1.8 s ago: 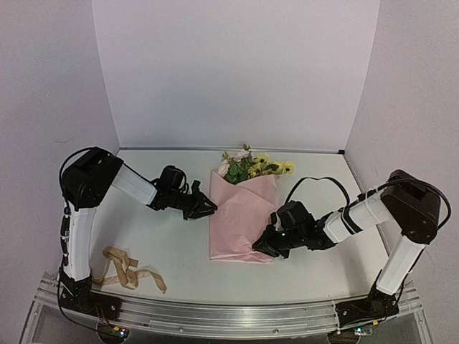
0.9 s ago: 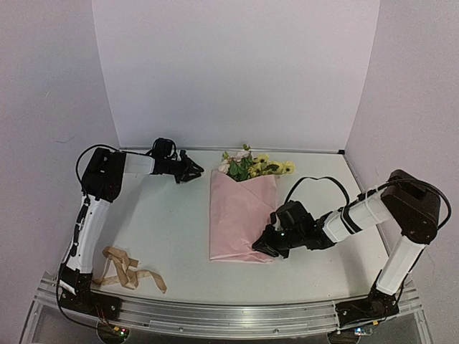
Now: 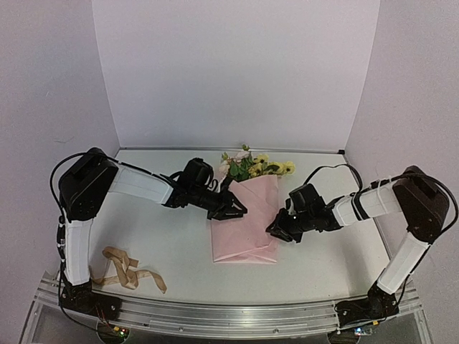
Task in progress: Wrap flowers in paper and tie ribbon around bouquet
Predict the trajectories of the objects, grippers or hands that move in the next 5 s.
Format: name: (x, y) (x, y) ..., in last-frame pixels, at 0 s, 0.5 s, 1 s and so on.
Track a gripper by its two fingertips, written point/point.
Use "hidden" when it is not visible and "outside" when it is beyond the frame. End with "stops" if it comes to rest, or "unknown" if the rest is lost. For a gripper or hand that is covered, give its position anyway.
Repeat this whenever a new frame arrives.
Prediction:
flower bouquet in pink paper: (245, 209) (245, 209) (245, 209) (245, 209) (245, 209) (245, 209) (245, 209) (245, 209) (243, 207) (240, 204) (237, 201)
left gripper: (247, 211)/(243, 216) (266, 229)/(262, 233) (267, 230)/(263, 234) (267, 231)/(263, 234) (267, 231)/(263, 234) (270, 225)/(264, 229) (253, 199)/(247, 204) (221, 192)/(215, 198) (200, 201)/(194, 207) (182, 212)/(175, 217) (163, 222)/(156, 228)
right gripper: (266, 230)/(270, 234) (266, 229)/(270, 234) (265, 214)/(269, 219) (271, 196)/(274, 201) (279, 177)/(281, 182) (293, 154)/(300, 166) (283, 201)/(296, 214) (270, 212)/(282, 222) (265, 208)/(277, 219) (261, 204)/(274, 215) (256, 200)/(271, 212)

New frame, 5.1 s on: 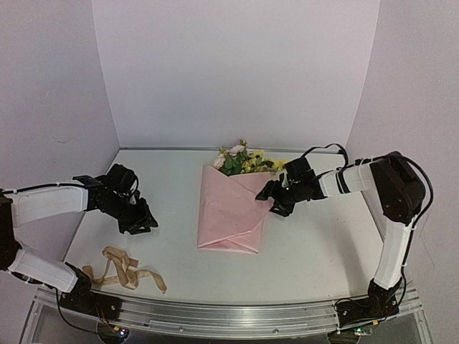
tan satin ribbon: (125, 271) (125, 271) (125, 271) (125, 271) (124, 271) (139, 270) (165, 267) (181, 267) (197, 263) (206, 260) (209, 259)
left gripper: (158, 225)/(151, 231) (137, 213)/(127, 224) (116, 201)/(103, 218) (108, 198)/(92, 217) (109, 201)/(91, 221) (114, 220)/(97, 235) (120, 246)/(108, 253) (120, 253)/(111, 259) (120, 252)/(112, 257) (119, 249)/(111, 255) (118, 247)/(112, 254)
right gripper: (255, 199)/(270, 211) (206, 226)/(219, 239) (156, 254)/(168, 268) (133, 271)/(144, 282) (132, 278)/(142, 285) (167, 268)/(175, 273) (228, 248)/(233, 252) (265, 241)/(271, 245) (295, 229)/(298, 235) (308, 220)/(310, 227) (315, 217)/(316, 224)

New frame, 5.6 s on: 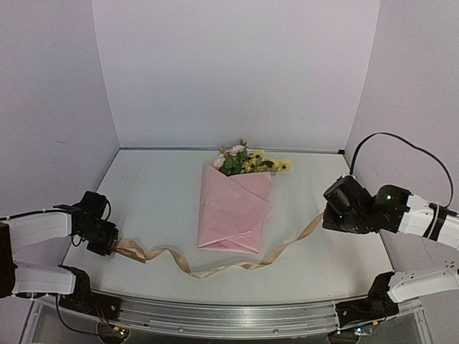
tan satin ribbon: (214, 257) (222, 250) (231, 242) (240, 234) (242, 239) (242, 248) (242, 257) (242, 257) (242, 256) (239, 255) (237, 254)
left gripper: (117, 244)/(113, 252) (113, 239)/(108, 246) (108, 233)/(104, 239) (103, 227)/(99, 232) (111, 219)/(104, 227) (124, 210)/(112, 222) (136, 205)/(121, 220) (146, 221)/(133, 238) (137, 231)/(129, 237) (128, 230)/(119, 237) (149, 215)/(134, 225)
right gripper: (324, 212)/(323, 220) (338, 215)/(339, 223) (354, 219)/(355, 226) (369, 223)/(371, 229) (369, 221)/(379, 232) (365, 218)/(384, 235) (359, 215)/(386, 236) (343, 208)/(370, 229) (333, 208)/(359, 226) (320, 210)/(346, 227) (289, 214)/(312, 228)

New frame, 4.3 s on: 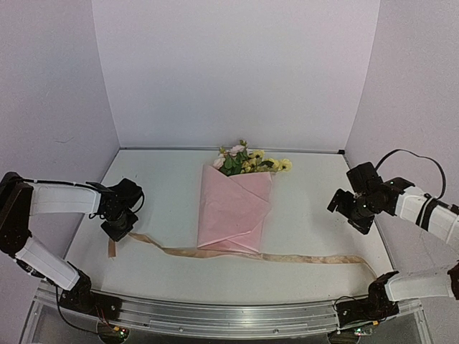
flower bouquet in pink paper: (237, 200) (237, 200) (237, 200) (237, 200) (237, 199) (237, 195) (242, 205) (239, 233) (239, 239) stops
left gripper: (129, 231)/(122, 237) (131, 226)/(117, 235) (183, 195)/(166, 208) (205, 203)/(190, 214) (217, 205)/(202, 215) (216, 203)/(203, 211) (217, 208)/(205, 215) (216, 246)/(204, 252) (208, 249)/(196, 256) (181, 237)/(167, 247) (160, 227)/(146, 239)
right gripper: (328, 209)/(354, 226) (304, 212)/(329, 227) (261, 216)/(282, 229) (254, 215)/(268, 227) (253, 215)/(262, 224) (254, 209)/(261, 213) (260, 220)/(267, 224) (262, 252)/(270, 257) (266, 261)/(275, 266) (293, 256)/(306, 269) (316, 251)/(333, 270)

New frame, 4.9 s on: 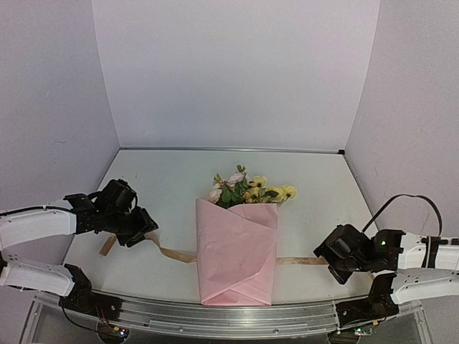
tan satin ribbon: (237, 256) (237, 256) (237, 256) (237, 256) (237, 256) (237, 256) (237, 256) (237, 256) (237, 257) (229, 253) (219, 247)
left gripper: (158, 227)/(143, 240) (168, 226)/(156, 235) (190, 232)/(182, 239) (211, 238)/(206, 242) (219, 241)/(215, 245) (228, 244)/(223, 248) (236, 247)/(232, 251) (245, 250)/(240, 254) (254, 253)/(249, 257) stops
right gripper: (314, 252)/(331, 272) (322, 247)/(339, 266) (330, 249)/(345, 269) (338, 251)/(352, 272) (341, 252)/(353, 271) (344, 254)/(355, 270) (347, 255)/(356, 269) (351, 256)/(358, 268) (354, 258)/(360, 268) (329, 238)/(334, 247) (292, 211)/(299, 219)

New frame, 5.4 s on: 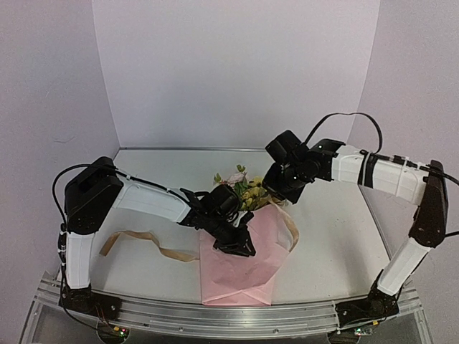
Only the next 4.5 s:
left gripper: (255, 253)/(250, 256) (254, 250)/(249, 254) (253, 248)/(248, 252) (255, 248)/(250, 252) (251, 246)/(245, 250) (209, 230)/(201, 237) (153, 222)/(142, 235) (120, 231)/(108, 247) (123, 229)/(114, 241) (125, 227)/(118, 236)
right gripper: (266, 191)/(273, 199) (279, 208)/(285, 214) (297, 226)/(302, 230) (302, 231)/(307, 235) (274, 229)/(281, 232) (247, 226)/(253, 230) (234, 227)/(241, 231) (226, 229)/(232, 232) (224, 231)/(231, 234) (223, 232)/(229, 235)

